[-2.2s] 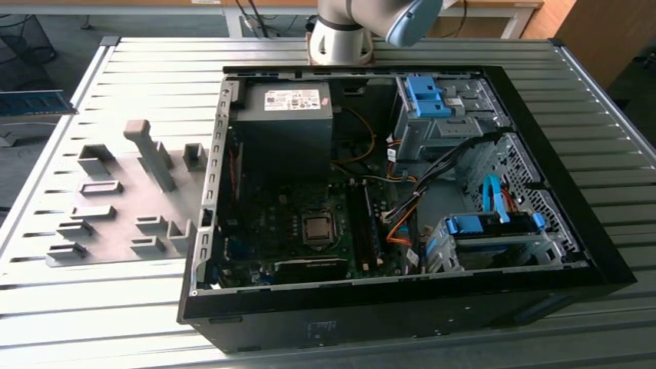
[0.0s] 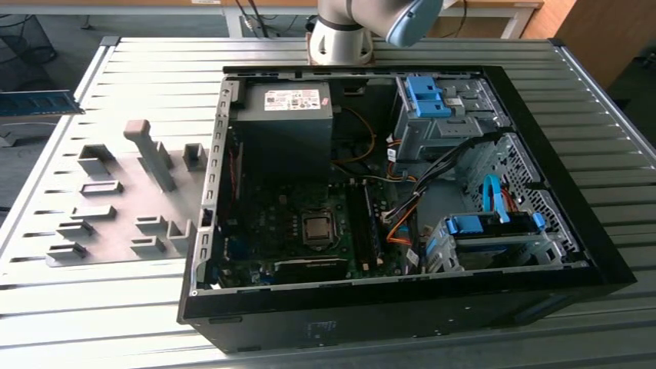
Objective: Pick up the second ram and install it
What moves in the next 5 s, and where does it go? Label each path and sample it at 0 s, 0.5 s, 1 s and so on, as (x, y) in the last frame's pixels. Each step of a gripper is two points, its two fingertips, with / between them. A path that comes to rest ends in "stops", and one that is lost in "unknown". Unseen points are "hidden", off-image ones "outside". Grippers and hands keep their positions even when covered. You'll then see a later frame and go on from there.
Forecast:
blue RAM stick: (0, 105) (0, 105) (0, 105) (0, 105) (2, 105) (4, 105) (7, 105) (10, 105) (14, 105) (17, 105) (20, 105)
gripper: outside outside (0, 110)/outside (2, 110)/outside (4, 110)/(2, 113) (6, 110)/(4, 113) (9, 110)/(7, 113) (12, 110)/(10, 113) (16, 110)/(14, 113) (18, 110)/(17, 113) (22, 110)/(21, 113)

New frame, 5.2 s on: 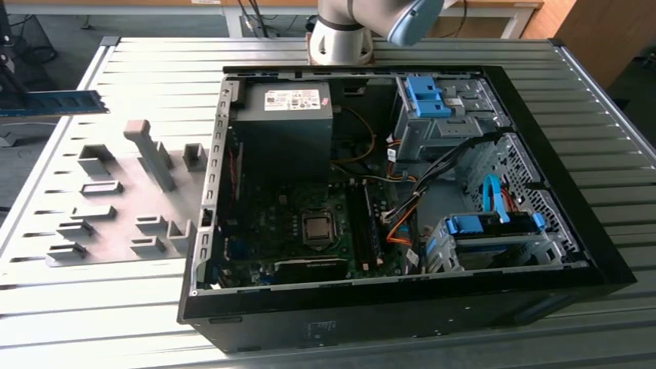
blue RAM stick: (22, 105) (25, 105) (28, 105) (31, 105) (34, 104) (38, 104) (41, 104) (45, 104) (48, 104) (52, 104) (55, 104)
gripper: (24, 110)/(22, 113) (26, 110)/(25, 113) (29, 110)/(27, 113) (32, 110)/(30, 113) (35, 110)/(33, 113) (38, 110)/(36, 113) (42, 110)/(40, 113) (45, 110)/(44, 113) (48, 110)/(47, 113) (52, 109)/(50, 112) (56, 109)/(54, 112)

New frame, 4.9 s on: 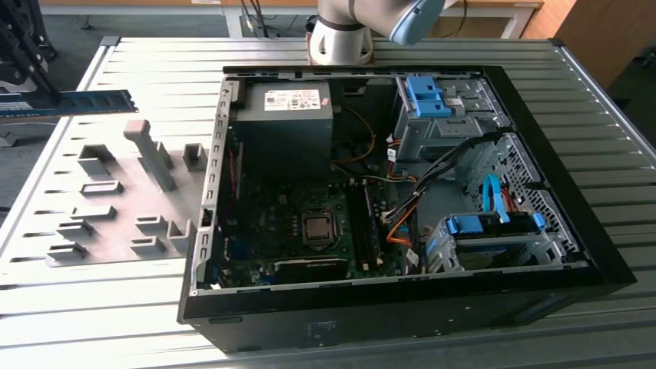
blue RAM stick: (54, 104) (58, 104) (61, 104) (65, 104) (68, 104) (71, 104) (75, 104) (78, 103) (81, 103) (84, 103) (87, 103)
gripper: (55, 109)/(53, 112) (58, 109)/(57, 112) (62, 109)/(61, 112) (65, 109)/(64, 112) (68, 109)/(67, 112) (71, 109)/(70, 112) (74, 109)/(73, 112) (77, 109)/(76, 112) (80, 109)/(79, 112) (83, 109)/(82, 112) (86, 109)/(85, 112)

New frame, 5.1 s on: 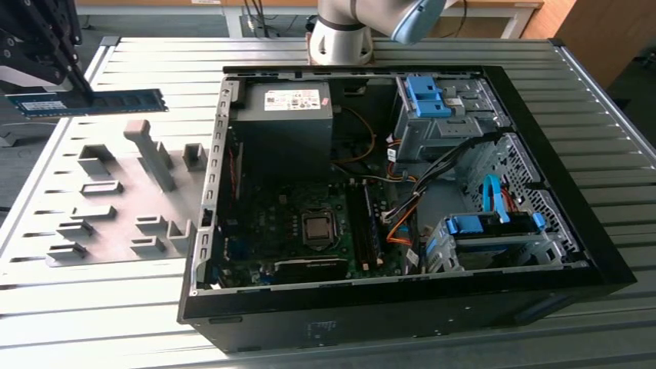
blue RAM stick: (88, 103) (92, 103) (95, 103) (100, 103) (106, 103) (116, 102) (131, 102) (141, 101) (150, 101) (159, 101) (168, 101)
gripper: (87, 109)/(86, 112) (91, 109)/(89, 112) (95, 109)/(94, 112) (99, 108)/(98, 112) (105, 108)/(104, 111) (122, 108)/(121, 111) (131, 108)/(130, 111) (140, 108)/(139, 111) (149, 108)/(148, 110) (157, 107)/(156, 110) (165, 107)/(164, 110)

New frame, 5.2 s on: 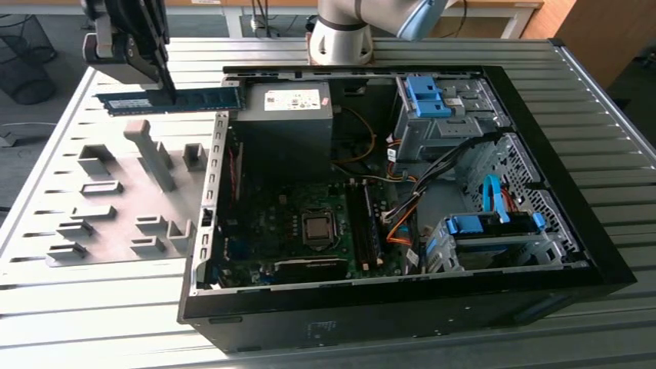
blue RAM stick: (171, 101) (182, 100) (195, 100) (206, 100) (216, 100) (224, 100) (232, 100) (240, 99) (248, 99) (255, 99) (264, 99)
gripper: (168, 107)/(168, 110) (180, 107)/(179, 110) (192, 107)/(191, 110) (202, 106)/(202, 109) (212, 106)/(212, 109) (220, 106)/(220, 109) (228, 106)/(228, 109) (236, 106)/(236, 109) (243, 106)/(243, 108) (251, 105)/(251, 108) (259, 105)/(259, 108)

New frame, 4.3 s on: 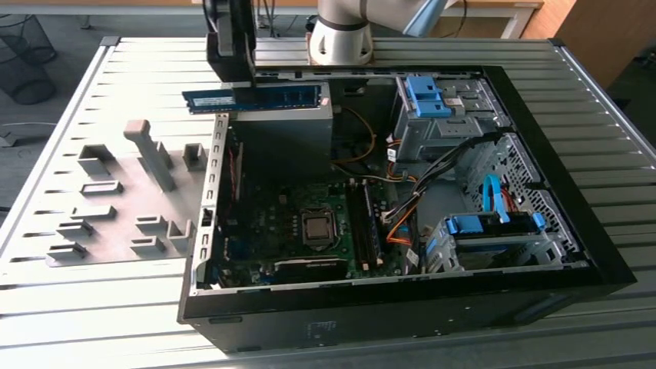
blue RAM stick: (252, 99) (260, 99) (268, 99) (275, 99) (286, 98) (295, 98) (301, 98) (308, 98) (319, 98) (331, 98) (345, 98)
gripper: (248, 105)/(248, 108) (256, 105)/(256, 108) (263, 105)/(263, 108) (270, 105)/(270, 108) (279, 105)/(279, 108) (289, 105)/(289, 107) (297, 104)/(297, 107) (304, 104)/(304, 107) (314, 104)/(314, 107) (326, 104)/(326, 106) (338, 103)/(339, 106)

